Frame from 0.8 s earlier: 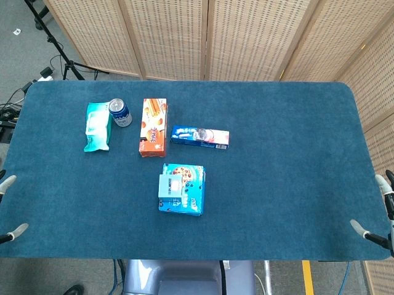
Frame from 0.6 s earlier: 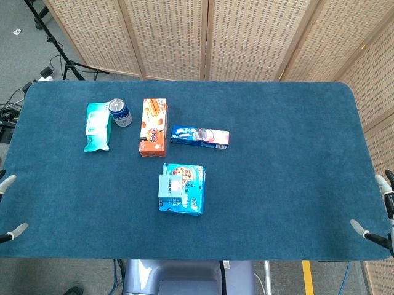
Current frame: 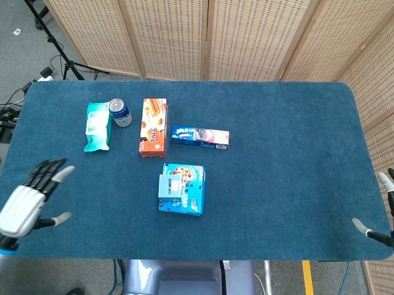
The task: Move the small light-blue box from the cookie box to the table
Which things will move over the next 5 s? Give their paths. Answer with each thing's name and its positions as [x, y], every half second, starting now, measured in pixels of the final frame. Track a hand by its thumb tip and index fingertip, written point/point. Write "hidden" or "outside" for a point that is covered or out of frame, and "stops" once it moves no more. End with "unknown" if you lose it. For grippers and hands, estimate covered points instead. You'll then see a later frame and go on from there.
small light-blue box: [171, 187] [171, 187] [171, 187] [168, 189] [138, 185] [116, 189] [105, 193] [105, 193] [105, 193] [108, 191] [122, 186]
left robot hand: [70, 214]/[74, 168] [118, 210]/[129, 166] [159, 206]/[175, 164] [167, 205]/[182, 173] [141, 200]/[153, 170] [118, 203]/[130, 174] [100, 210]/[115, 171] [92, 209]/[110, 171] [100, 207]/[114, 174] [105, 203]/[113, 177] [113, 199]/[115, 170]
right robot hand: [353, 219]/[379, 173] [353, 218]/[379, 173] [354, 218]/[379, 172] [356, 217]/[384, 171] [356, 218]/[382, 172] [355, 219]/[382, 172] [355, 219]/[383, 173] stops

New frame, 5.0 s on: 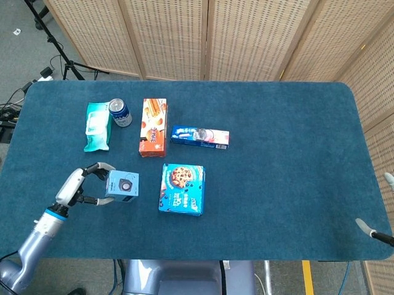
small light-blue box: [122, 186] [125, 196] [122, 201] [114, 200] [114, 200] [115, 200] [116, 199] [115, 192] [115, 188] stops
left robot hand: [113, 199]/[115, 170] [116, 208]/[119, 181] [111, 214]/[115, 185] [104, 218]/[113, 186] [108, 220]/[123, 191] [112, 217]/[131, 190] [114, 213]/[127, 188] [112, 204]/[117, 178] [111, 200]/[112, 174] [113, 202]/[110, 169] [106, 208]/[98, 165]

